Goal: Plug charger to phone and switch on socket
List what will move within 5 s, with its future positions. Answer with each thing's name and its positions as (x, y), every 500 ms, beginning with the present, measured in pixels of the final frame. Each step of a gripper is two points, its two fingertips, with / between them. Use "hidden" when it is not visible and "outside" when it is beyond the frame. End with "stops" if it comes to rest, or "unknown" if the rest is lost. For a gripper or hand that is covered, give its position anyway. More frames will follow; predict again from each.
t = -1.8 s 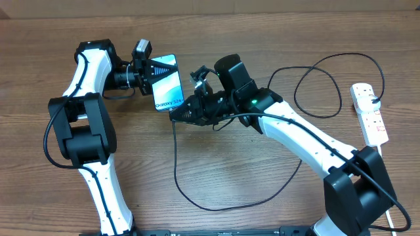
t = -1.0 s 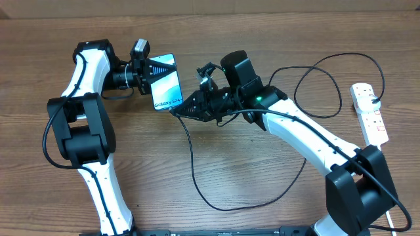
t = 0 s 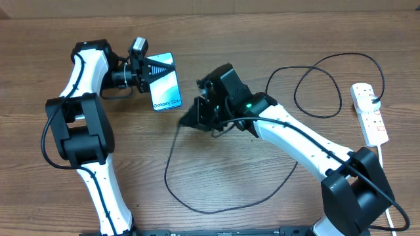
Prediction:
Galaxy smartphone: (163, 81) (154, 87) (154, 88) (154, 89) (154, 89) (154, 89) (154, 89) (154, 90) (154, 90) (154, 87) (154, 85)
black charging cable: (280, 130) (283, 130) (283, 130) (283, 130) (288, 132) stops
robot's left gripper: (172, 68)/(172, 68) (163, 75)/(163, 75) (163, 77)/(163, 77) (163, 78)/(163, 78) (163, 78)/(163, 78) (163, 78)/(163, 78) (163, 78)/(163, 78) (163, 79)/(163, 78) (163, 79)/(163, 78) (163, 79)/(163, 78) (163, 73)/(163, 73)
robot's right gripper: (183, 123)/(183, 123) (205, 122)/(205, 122) (200, 127)/(208, 129) (197, 123)/(204, 125) (216, 132)/(218, 132) (218, 131)/(231, 133) (220, 129)/(227, 131) (223, 128)/(228, 129) (221, 131)/(228, 134) (224, 134)/(225, 134) (206, 133)/(206, 133)

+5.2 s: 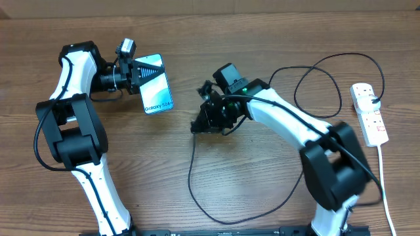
black charging cable: (287, 132) (284, 130) (282, 128) (281, 128) (279, 127) stops
robot's right gripper: (193, 130)/(193, 130) (177, 125)/(177, 125) (169, 120)/(169, 120) (162, 120)/(162, 120) (162, 119)/(162, 119) stops

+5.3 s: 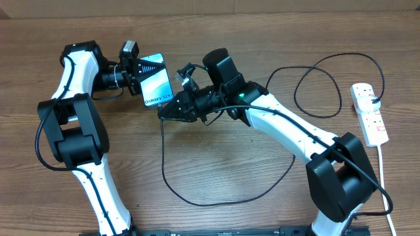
robot's right gripper: (162, 116)/(162, 116) (165, 114)/(165, 114) (164, 115)/(164, 115) (164, 115)/(164, 115) (163, 114)/(163, 114) (162, 115)/(162, 115) (162, 114)/(162, 114) (163, 114)/(163, 114) (163, 112)/(163, 112) (165, 112)/(165, 112) (168, 110)/(168, 110)

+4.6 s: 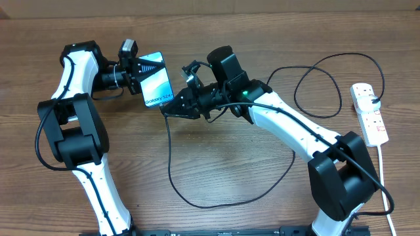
Galaxy smartphone: (156, 79) (159, 81) (163, 85) (164, 85) (163, 84) (162, 84) (162, 92) (176, 106) (190, 118) (193, 119) (195, 119)
black charging cable: (279, 127) (279, 127) (279, 128) (279, 128) (278, 128) (278, 128) (277, 130) (278, 134) stops
robot's left gripper: (164, 67)/(164, 67) (169, 68)/(169, 68) (174, 74)/(174, 74) (175, 73)/(175, 73) (174, 72)/(174, 72) (172, 73)/(172, 73) (174, 81)/(174, 81) (189, 96)/(189, 96) (196, 113)/(196, 113) (191, 113)/(195, 113) (188, 114)/(198, 113)
robot's right gripper: (166, 111)/(166, 111) (168, 110)/(168, 110) (171, 94)/(184, 103) (166, 121)/(173, 124) (167, 124)/(167, 124) (166, 124)/(166, 124) (173, 109)/(189, 117) (205, 112)/(225, 121) (223, 118)/(250, 122) (226, 117)/(253, 121) (226, 117)/(254, 121)

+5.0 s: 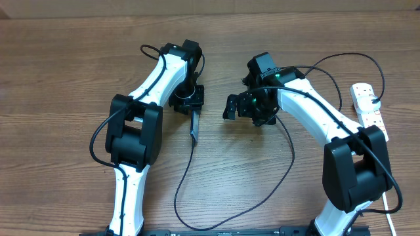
robot's left gripper: (188, 114)/(198, 113) (190, 113)/(195, 113) (189, 114)/(197, 113) (184, 116)/(197, 115) (182, 117)/(197, 116) (180, 117)/(198, 116) (179, 117)/(198, 117) (178, 117)/(199, 117) (174, 117)/(203, 116) (162, 93)/(192, 89) (144, 83)/(173, 75)

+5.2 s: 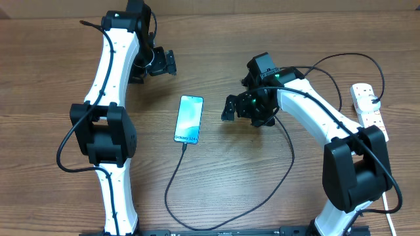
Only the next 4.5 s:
robot's right gripper: (224, 118)/(252, 122) (224, 118)/(252, 122) (232, 116)/(261, 119) (251, 116)/(256, 116) (349, 89)/(369, 103) (410, 92)/outside (400, 101)/outside (385, 110)/(407, 134) (382, 111)/(402, 134) (380, 112)/(400, 136)

